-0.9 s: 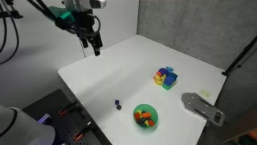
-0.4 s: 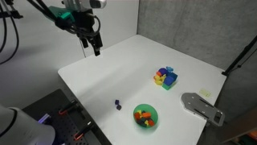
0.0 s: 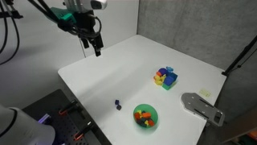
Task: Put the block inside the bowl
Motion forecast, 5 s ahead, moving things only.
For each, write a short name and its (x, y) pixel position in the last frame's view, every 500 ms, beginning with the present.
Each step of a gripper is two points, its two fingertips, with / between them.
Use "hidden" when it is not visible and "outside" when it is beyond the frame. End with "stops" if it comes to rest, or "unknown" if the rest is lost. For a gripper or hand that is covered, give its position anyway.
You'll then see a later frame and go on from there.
gripper: (98, 56)/(87, 49) (106, 65)/(96, 57) (114, 80)/(103, 74) (119, 89)/(108, 85) (120, 97)/(110, 92) (121, 101)/(111, 97) (120, 104)/(112, 100) (119, 103)/(116, 101) (126, 97)/(123, 96) (139, 107)/(135, 105) (147, 130)/(137, 119)

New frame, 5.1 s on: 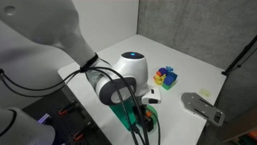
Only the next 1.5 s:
gripper: (146, 132)/(134, 119) (124, 123)/(113, 110) (105, 90)/(96, 78) (96, 65)/(86, 56)

